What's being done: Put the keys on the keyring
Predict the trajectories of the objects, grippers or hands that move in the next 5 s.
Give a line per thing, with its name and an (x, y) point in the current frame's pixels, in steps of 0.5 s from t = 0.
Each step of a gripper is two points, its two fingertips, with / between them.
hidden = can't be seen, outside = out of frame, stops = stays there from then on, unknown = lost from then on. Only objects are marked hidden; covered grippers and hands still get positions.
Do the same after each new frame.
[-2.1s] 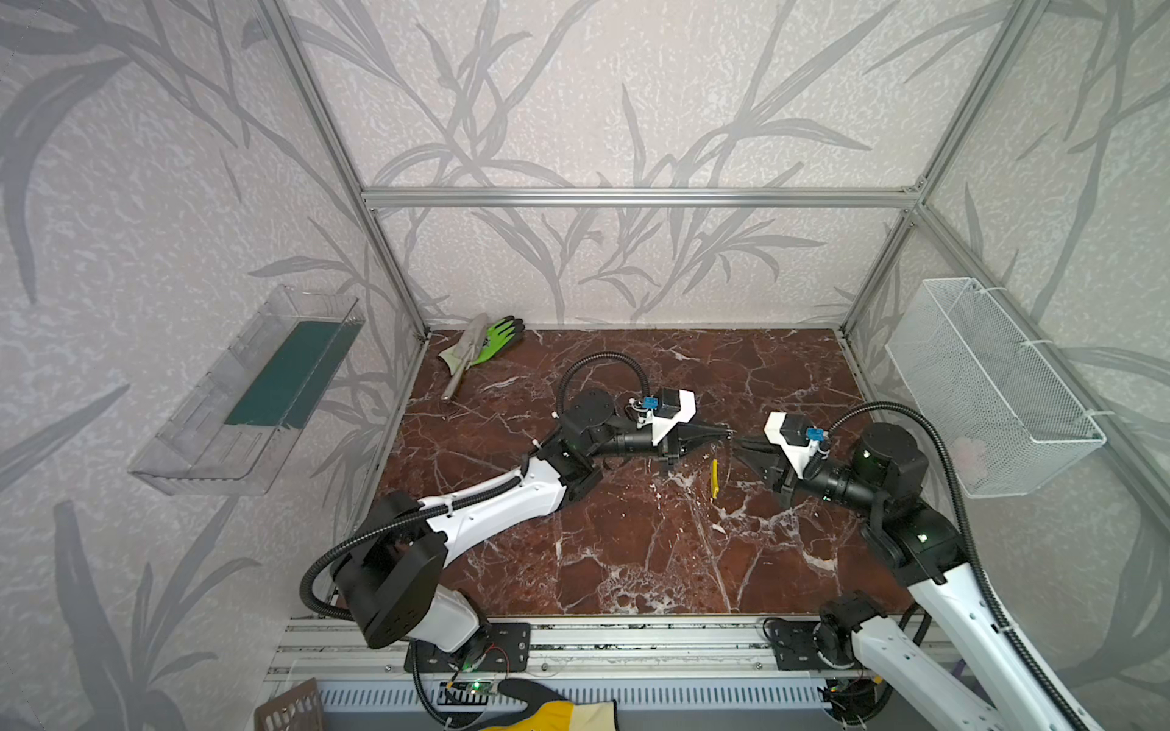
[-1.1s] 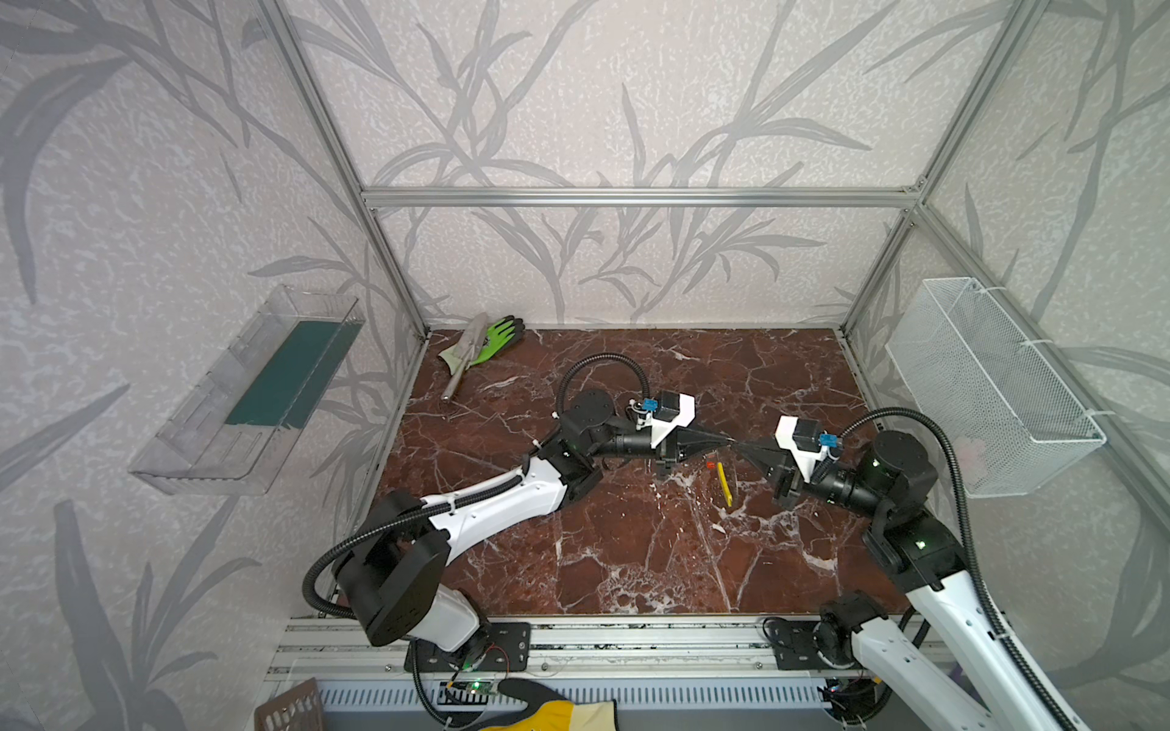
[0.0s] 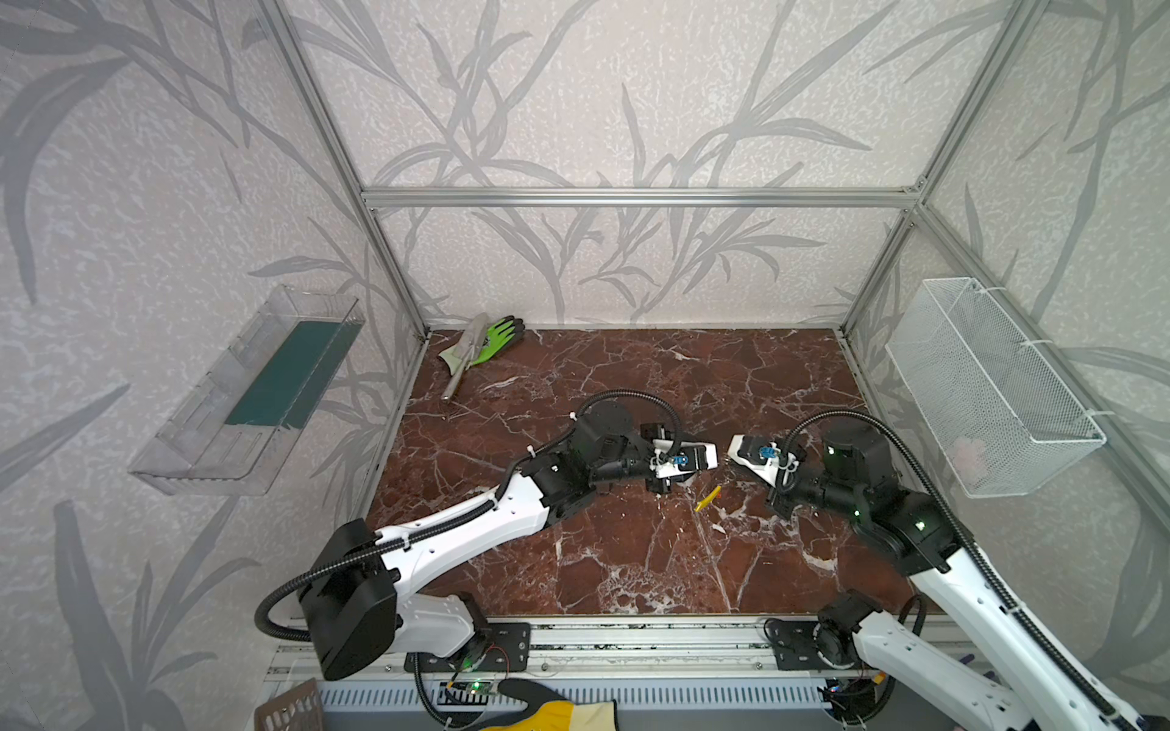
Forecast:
left gripper: (715, 461)/(715, 466) (720, 459)/(720, 464) (722, 457)/(722, 462) (722, 459)/(722, 465) (721, 462)/(721, 467) (720, 464)/(720, 470) (724, 454)/(724, 460) (728, 442)/(728, 447) (728, 438)/(728, 443) (725, 440)/(725, 445) (721, 446)/(721, 451)
right gripper: (726, 461)/(726, 468) (722, 455)/(722, 462) (724, 455)/(724, 462) (723, 456)/(723, 464) (723, 457)/(723, 465) (722, 459)/(722, 466) (729, 453)/(728, 461) (739, 445)/(736, 456) (737, 439)/(734, 451) (731, 439)/(730, 448) (728, 447)/(728, 454)

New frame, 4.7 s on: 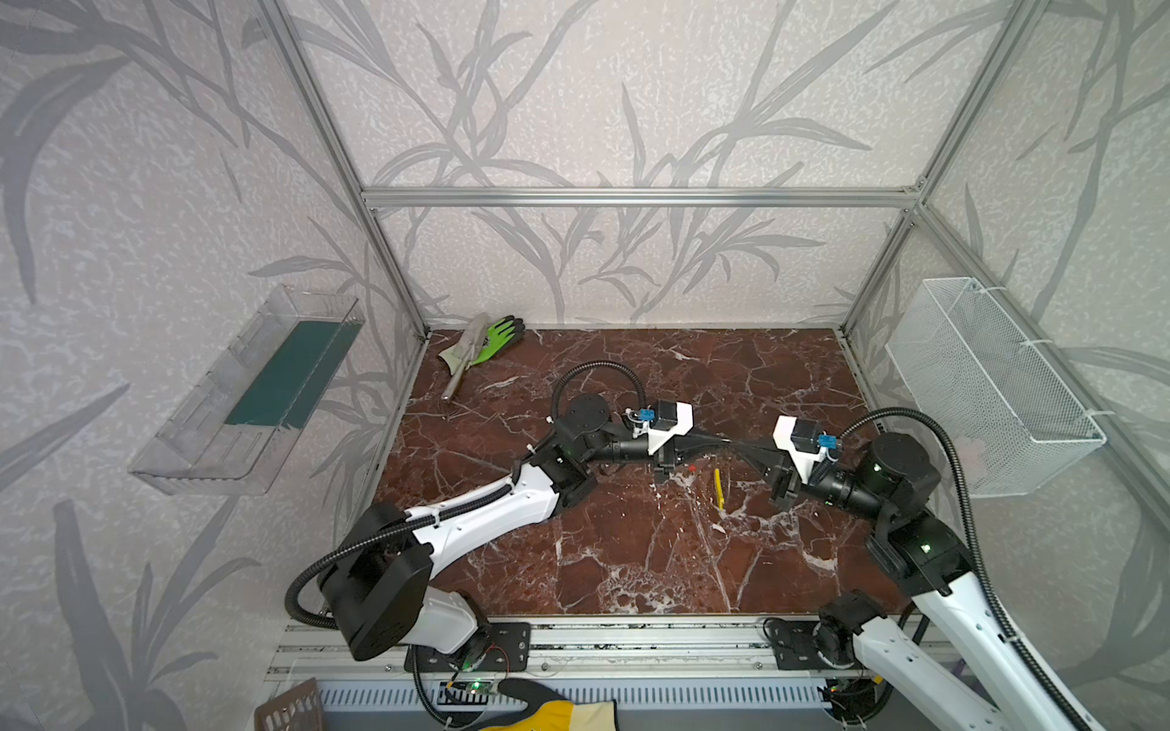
keyring with yellow sleeve: (720, 475) (707, 475) (709, 482) (712, 482) (714, 479) (718, 471) (700, 459) (608, 397) (548, 375) (534, 365) (540, 365)
left gripper: (724, 440)/(724, 446) (718, 450)/(718, 455) (722, 455)/(722, 461) (724, 457)/(724, 463) (727, 453)/(727, 459) (720, 438)/(720, 443) (693, 424)/(693, 429) (592, 367)/(593, 373) (535, 338)/(538, 342) (519, 328)/(522, 331) (519, 327)/(523, 331)
right gripper: (729, 440)/(729, 448) (728, 451)/(728, 459) (726, 457)/(726, 464) (725, 458)/(725, 465) (729, 461)/(729, 468) (736, 457)/(733, 468) (723, 449)/(716, 466) (643, 475)/(639, 483) (554, 478)/(551, 490) (514, 479)/(511, 492) (519, 489)/(520, 500)

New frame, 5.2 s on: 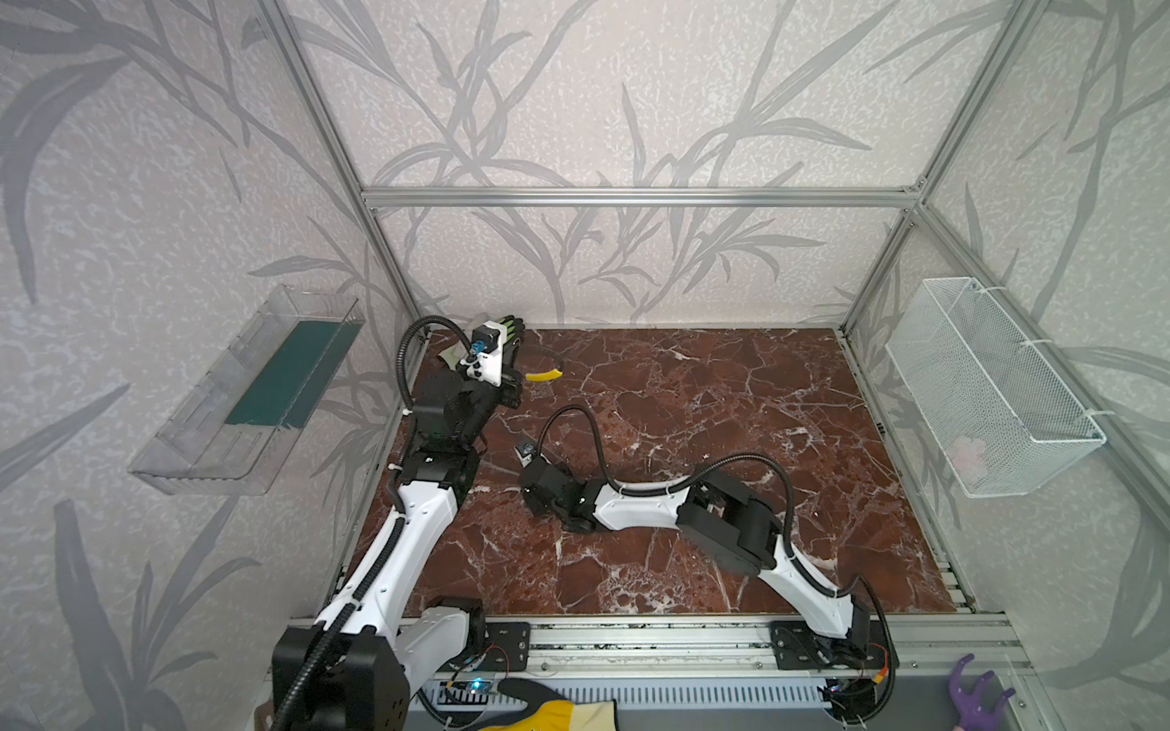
keyring with yellow sleeve: (541, 365) (541, 367) (540, 369) (550, 373) (555, 376) (557, 377) (559, 378) (573, 383) (608, 398) (638, 432) (655, 453)
blue-headed key: hidden (603, 517) (603, 517) (603, 517) (605, 516) (607, 515) (609, 514) (624, 514) (664, 481) (697, 443) (691, 445)
left gripper: (519, 327)/(523, 331) (519, 329)/(523, 332) (520, 330)/(524, 334) (530, 343)/(534, 347) (536, 348)/(539, 352) (538, 349)/(542, 353) (541, 351)/(545, 354) (557, 356)/(560, 360) (592, 372)/(594, 377) (629, 404)/(630, 409) (653, 425)/(655, 430)
right gripper: (525, 493)/(526, 504) (593, 508)/(597, 519) (611, 509)/(615, 520) (615, 513)/(620, 523) (617, 515)/(622, 524) (618, 515)/(624, 524) (620, 515)/(625, 524) (630, 509)/(634, 516) (667, 470)/(669, 477) (699, 431)/(699, 438) (695, 435)/(695, 441)

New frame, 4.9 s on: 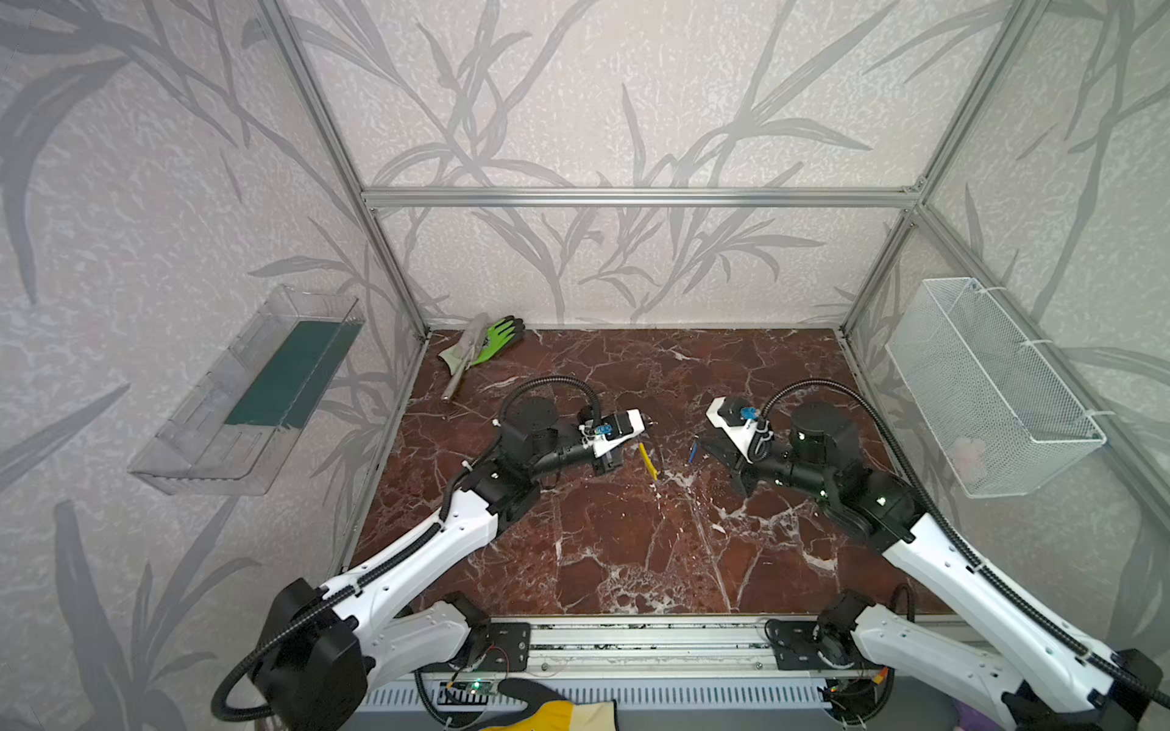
keyring with yellow sleeve: (651, 451) (673, 459) (678, 460) (682, 457) (684, 458) (686, 457) (695, 460) (694, 457) (686, 455) (688, 455) (695, 458)
left gripper: (649, 424)/(651, 429) (669, 428)/(669, 433) (674, 429)/(674, 435) (675, 429)/(675, 435) (679, 427)/(679, 433) (682, 424)/(682, 429) (695, 427)/(695, 433) stops

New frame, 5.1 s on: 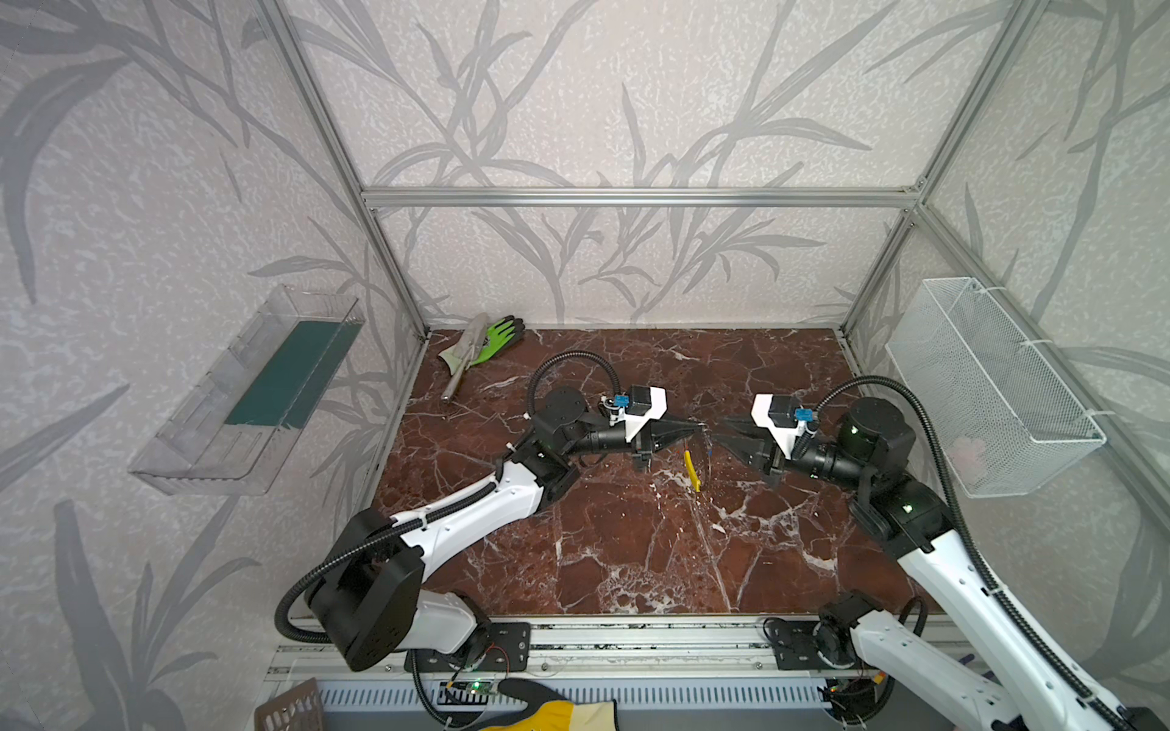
keyring with yellow sleeve: (697, 459) (698, 461) (693, 461) (696, 466) (698, 472) (704, 474) (713, 470) (720, 466) (721, 461) (715, 455) (702, 444)
left gripper: (702, 424)/(702, 429) (702, 426)/(702, 431) (706, 424)/(706, 429) (711, 430)/(711, 436) (716, 437)/(716, 442) (720, 440)/(720, 446) (722, 439)/(722, 445) (722, 434)/(722, 440) (716, 427)/(716, 432) (712, 423)/(712, 429) (711, 417)/(711, 422)
right gripper: (713, 426)/(715, 435) (706, 426)/(706, 433) (711, 426)/(711, 433) (710, 433)/(710, 440) (710, 440)/(710, 447) (713, 443)/(713, 451) (722, 442)/(722, 450) (724, 437)/(724, 447) (718, 431)/(718, 441) (722, 428)/(722, 437) (737, 424)/(737, 439)

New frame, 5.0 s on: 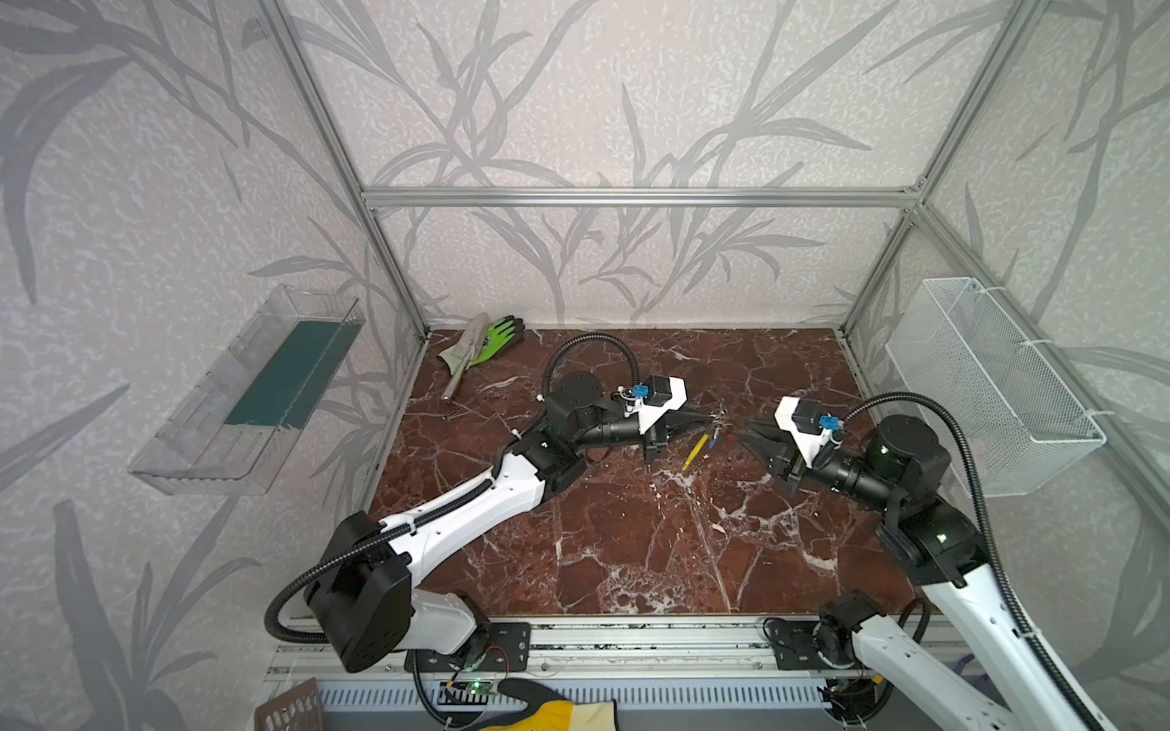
keyring with yellow sleeve: (702, 444) (717, 457) (708, 456) (710, 461) (713, 469) (707, 470) (699, 459) (710, 456) (717, 451) (713, 439) (706, 433)
blue-headed key: (717, 431) (718, 433) (718, 436) (718, 444) (722, 457) (718, 460) (715, 458) (722, 440) (724, 433) (720, 424) (720, 422)
left gripper: (711, 417)/(711, 422) (715, 420)/(715, 426) (715, 421)/(715, 427) (716, 426)/(716, 431) (723, 435)/(723, 440) (728, 440)/(728, 446) (727, 436)/(727, 442) (721, 423)/(721, 429) (721, 414)/(721, 420) (720, 404)/(720, 410) (718, 402)/(718, 408)
right gripper: (737, 424)/(737, 439) (720, 420)/(720, 429) (718, 421)/(718, 429) (717, 428)/(717, 435) (721, 436)/(721, 443) (722, 439)/(722, 446) (725, 439)/(725, 448) (733, 432)/(731, 445) (732, 427)/(733, 439) (747, 423)/(747, 439) (760, 418)/(751, 439)

